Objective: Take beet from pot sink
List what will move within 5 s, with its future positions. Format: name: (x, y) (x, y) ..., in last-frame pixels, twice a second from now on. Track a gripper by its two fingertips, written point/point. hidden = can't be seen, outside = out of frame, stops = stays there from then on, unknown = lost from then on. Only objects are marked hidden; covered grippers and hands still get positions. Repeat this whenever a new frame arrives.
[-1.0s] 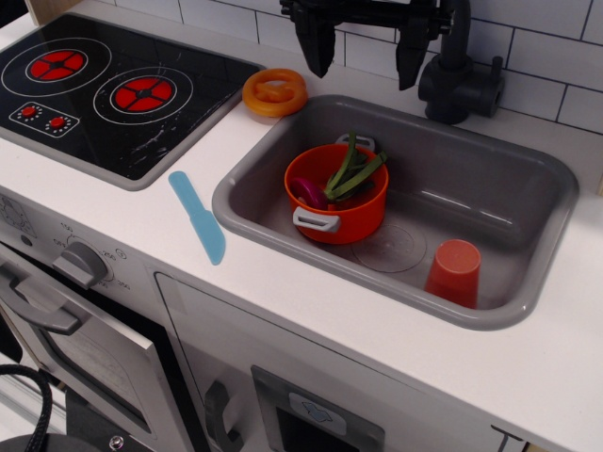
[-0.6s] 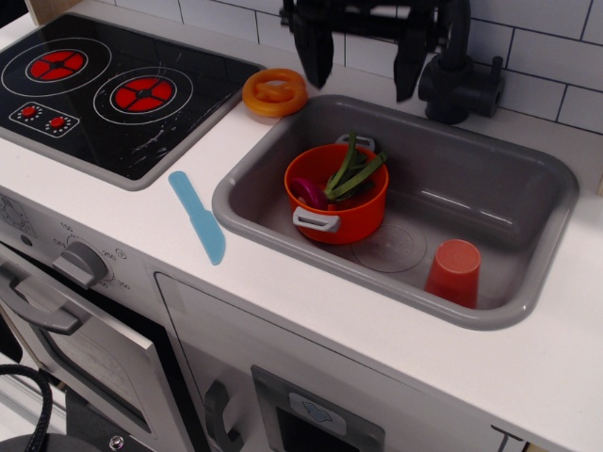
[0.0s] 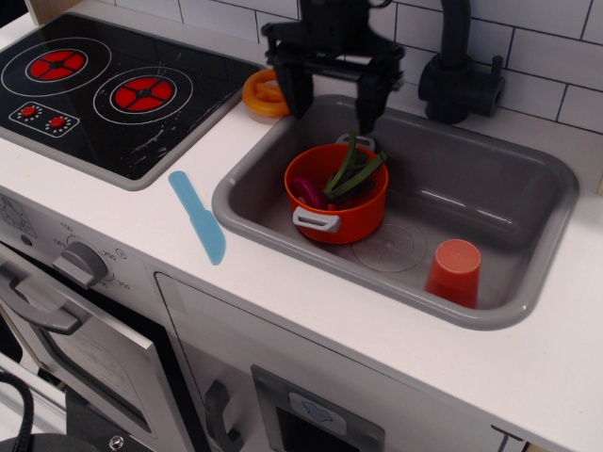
purple toy beet with green leaves: (334, 181) (334, 181) (334, 181) (333, 182) (329, 186) (328, 178) (331, 126) (372, 147) (413, 167) (433, 183) (438, 195)
black robot gripper: (299, 117)/(366, 133) (309, 150)/(369, 166) (309, 170)/(366, 186) (310, 184)/(360, 199) (324, 198)/(342, 203) (327, 184)/(343, 189) (331, 125)/(346, 130) (372, 145)/(388, 149) (413, 165)/(430, 168) (424, 176)/(456, 180) (415, 181)/(472, 186)

